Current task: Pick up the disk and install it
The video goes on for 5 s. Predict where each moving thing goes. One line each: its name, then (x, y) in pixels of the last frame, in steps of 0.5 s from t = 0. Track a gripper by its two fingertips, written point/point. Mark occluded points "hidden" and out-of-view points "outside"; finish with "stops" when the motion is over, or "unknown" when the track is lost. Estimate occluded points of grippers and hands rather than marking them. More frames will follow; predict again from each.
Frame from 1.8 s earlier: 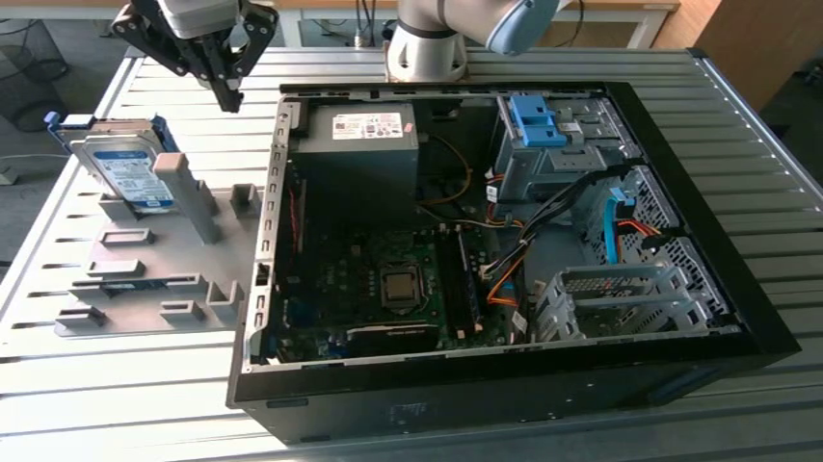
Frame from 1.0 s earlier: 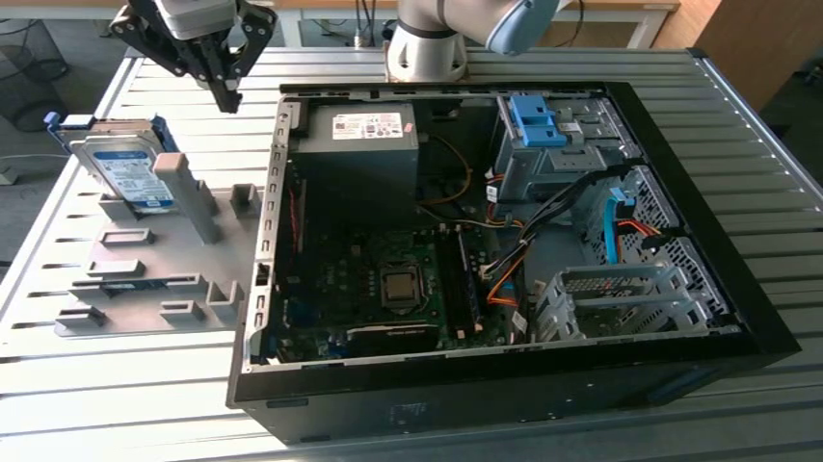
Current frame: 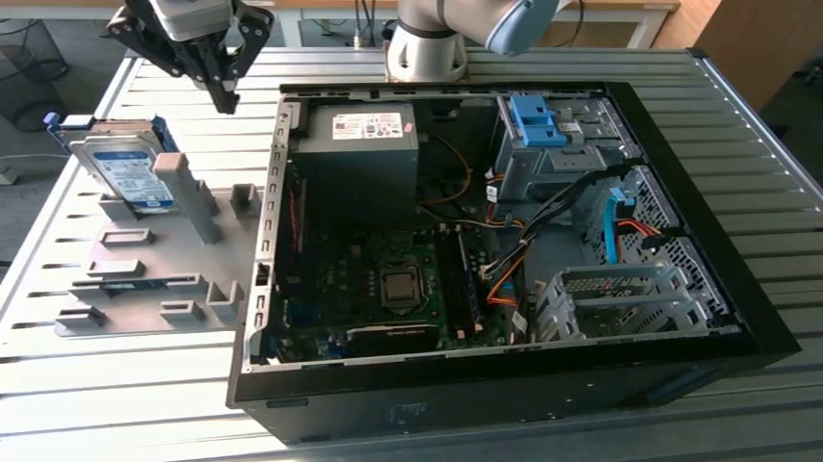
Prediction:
gripper: (232, 111)/(231, 111) (229, 111)/(228, 111) (223, 109)/(223, 109) (225, 102)/(224, 102) (225, 99)/(224, 99) (225, 99)/(224, 99) (225, 99)/(224, 99) (225, 99)/(224, 99) (224, 104)/(223, 104) (218, 104)/(218, 104) (201, 103)/(200, 103)

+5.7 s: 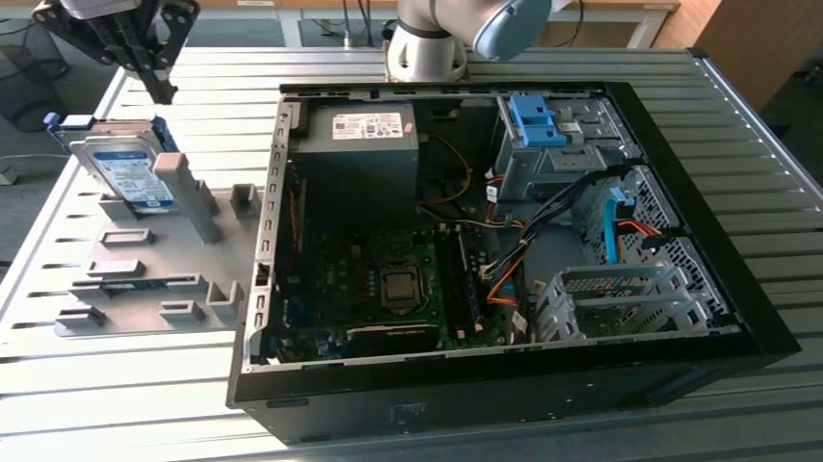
gripper: (171, 102)/(170, 102) (148, 103)/(147, 103) (127, 102)/(126, 102) (117, 94)/(117, 94) (97, 96)/(96, 96) (79, 97)/(79, 97) (61, 98)/(60, 98) stops

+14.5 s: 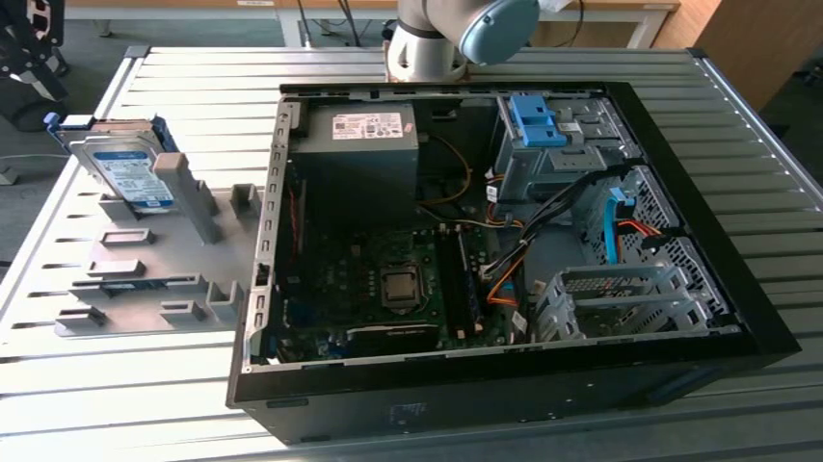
gripper: (60, 100)/(60, 100) (60, 100)/(60, 100) (60, 100)/(59, 100) (59, 100)/(59, 100) (59, 100)/(59, 100) (59, 100)/(59, 101) (60, 98)/(57, 104) (64, 92)/(53, 110) (70, 96)/(55, 116) (74, 100)/(58, 121) (78, 99)/(56, 127)

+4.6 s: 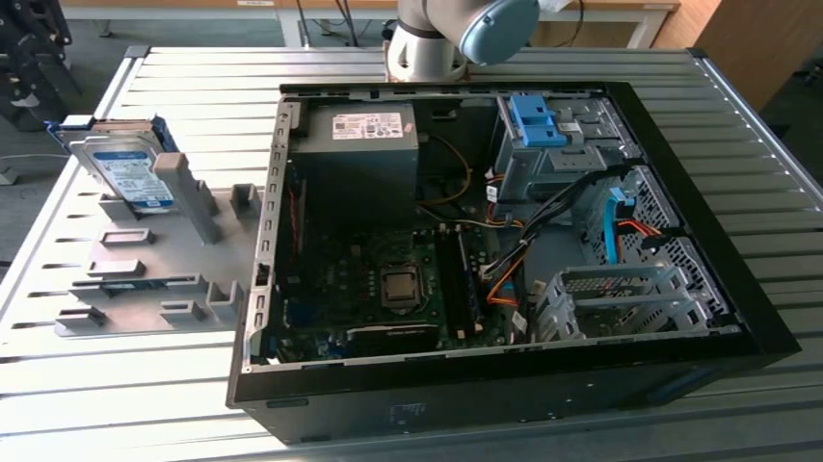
gripper: (74, 100)/(58, 122) (79, 100)/(58, 129) (84, 107)/(63, 136) (87, 115)/(68, 143) (90, 119)/(71, 147) (90, 119)/(71, 147) (91, 120)/(73, 149) (94, 124)/(76, 152) stops

